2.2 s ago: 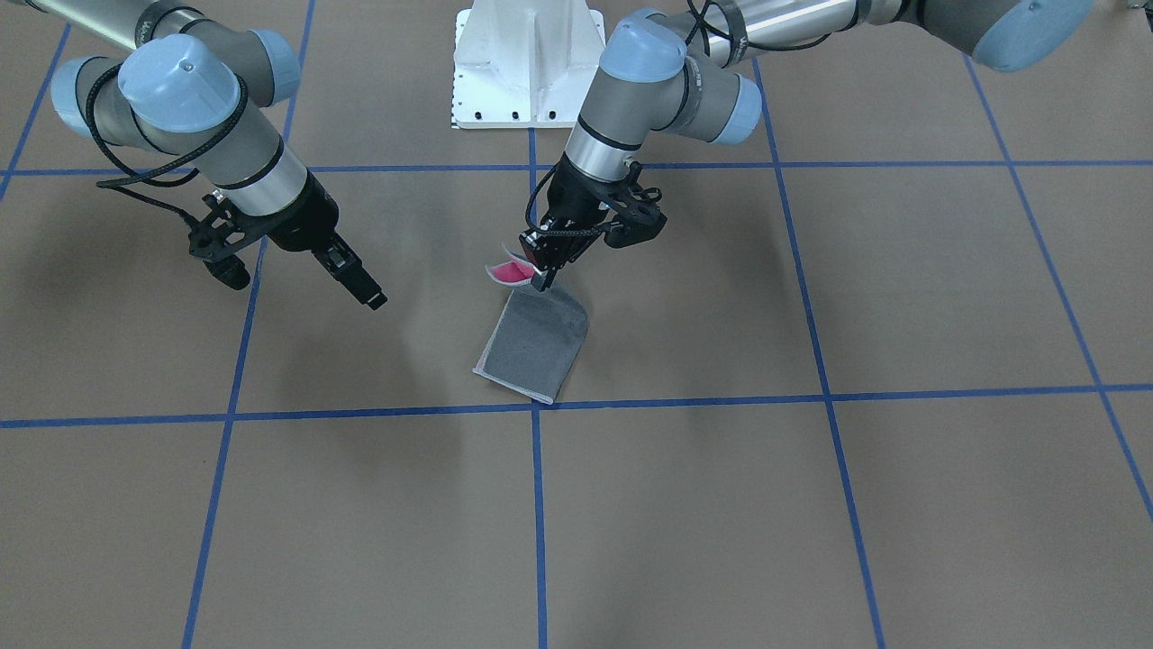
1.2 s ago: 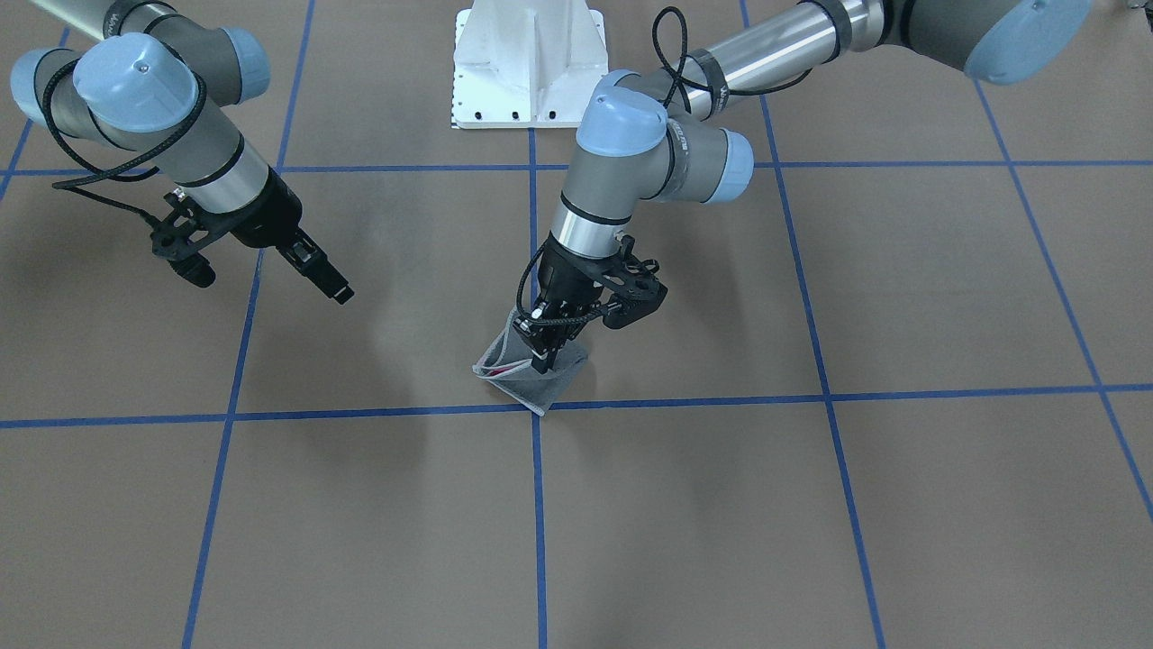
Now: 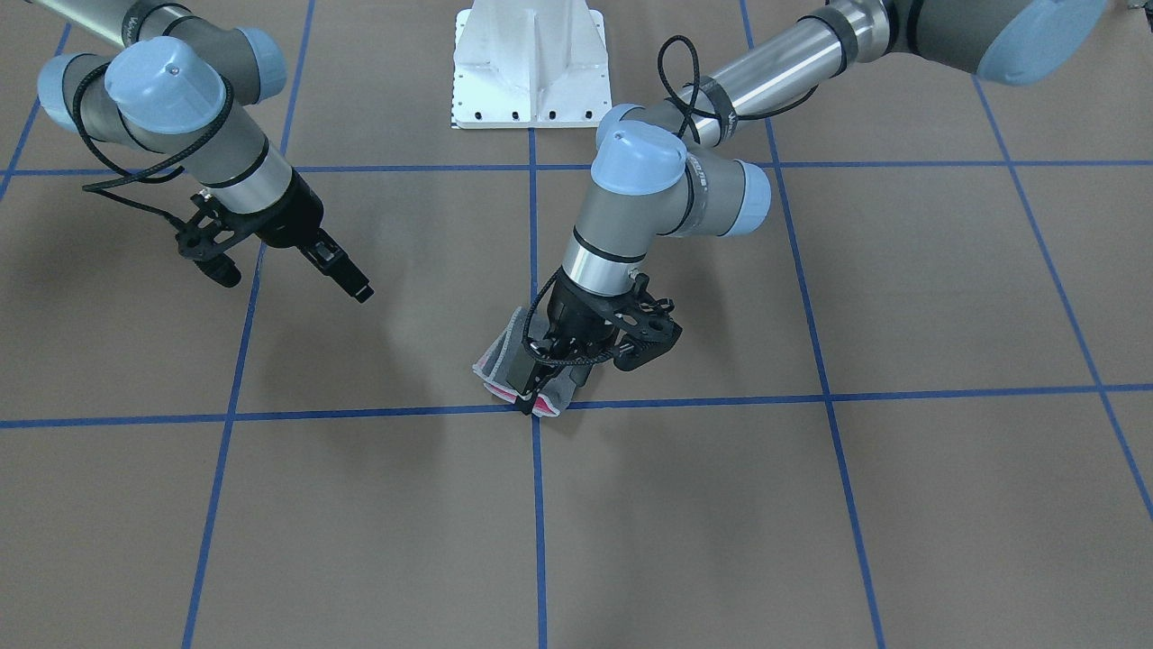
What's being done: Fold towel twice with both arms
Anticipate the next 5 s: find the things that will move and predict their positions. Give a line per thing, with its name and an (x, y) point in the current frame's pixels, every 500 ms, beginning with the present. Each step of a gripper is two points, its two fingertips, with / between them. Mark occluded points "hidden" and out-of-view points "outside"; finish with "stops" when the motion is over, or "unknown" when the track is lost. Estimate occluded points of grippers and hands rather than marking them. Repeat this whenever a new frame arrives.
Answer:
robot's left gripper: (575, 386)/(525, 411) (646, 327)/(603, 347) (702, 283)/(663, 299) (708, 279)/(669, 295) (707, 279)/(669, 294) (706, 279)/(667, 295) (703, 279)/(664, 295) stops
robot's right gripper: (366, 298)/(330, 262) (442, 332)/(401, 298) (501, 363)/(452, 350) (518, 383)/(476, 388) (507, 390)/(482, 396) (505, 389)/(479, 396) (503, 387)/(479, 393) (493, 389)/(490, 390) (494, 386)/(494, 386) (481, 371)/(481, 371) (482, 367)/(482, 367)

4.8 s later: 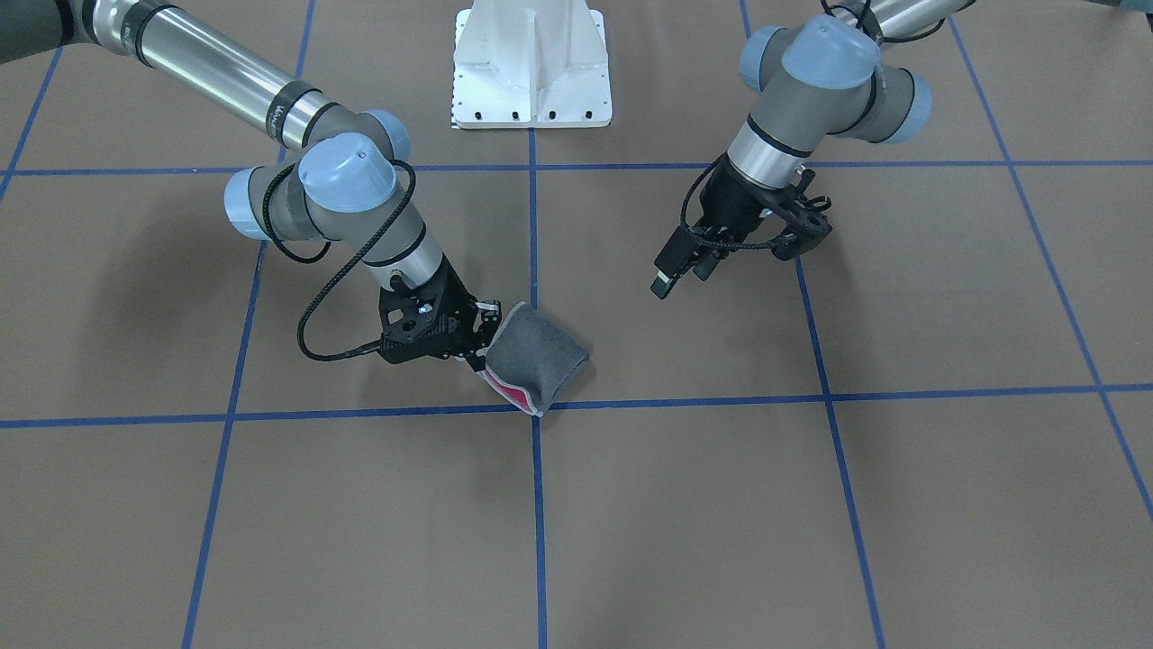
robot's left gripper: (697, 280)/(658, 296) (692, 283)/(652, 299) (650, 299)/(608, 316) (595, 332)/(549, 347) (548, 351)/(504, 362) (551, 366)/(508, 378) (548, 369)/(505, 382) (533, 361)/(488, 372) (526, 344)/(482, 353) (527, 339)/(483, 348) (527, 314)/(481, 321)
robot's right gripper: (481, 368)/(481, 368) (482, 367)/(482, 367) (488, 367)/(466, 374) (448, 362)/(387, 381) (332, 361)/(270, 381) (289, 354)/(227, 375) (283, 354)/(221, 374) (282, 353)/(220, 373) (281, 353)/(220, 374) (277, 354)/(215, 375) (256, 353)/(195, 372)

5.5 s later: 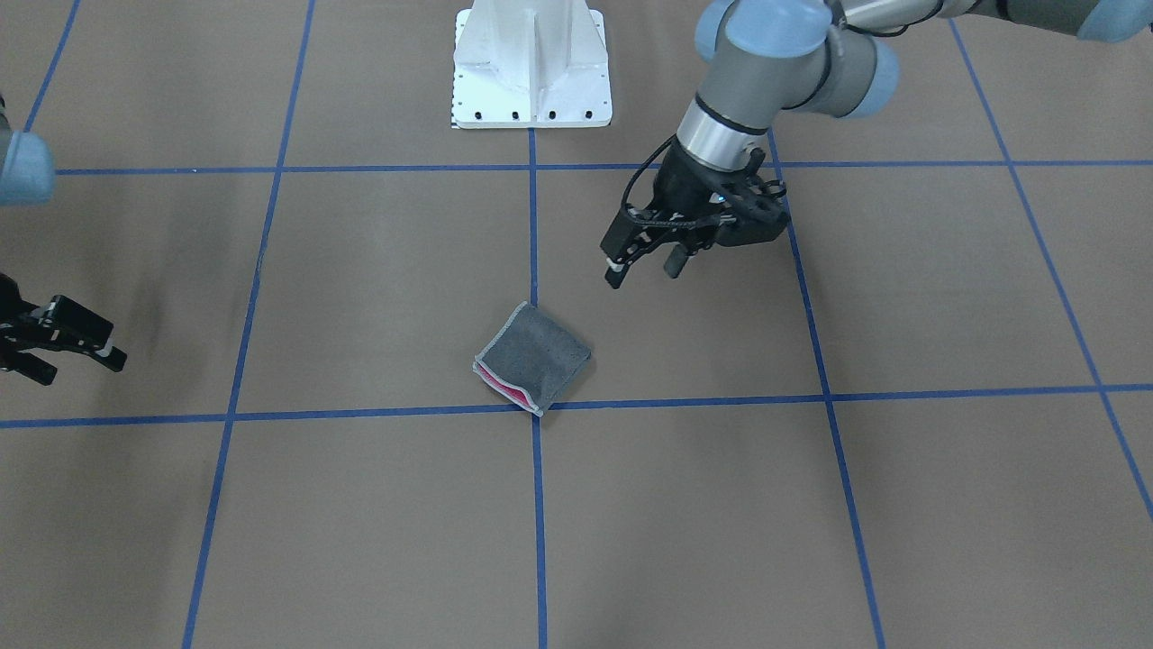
robot's left gripper: (662, 279)/(608, 288) (892, 260)/(818, 264) (1080, 238)/(1001, 229) (1136, 194)/(1068, 187) outside/(1092, 179) outside/(1111, 189) outside/(1142, 201) outside/(1148, 201) outside/(1148, 193) stops
robot's right gripper: (126, 366)/(62, 379) outside outside outside outside outside outside outside outside stops

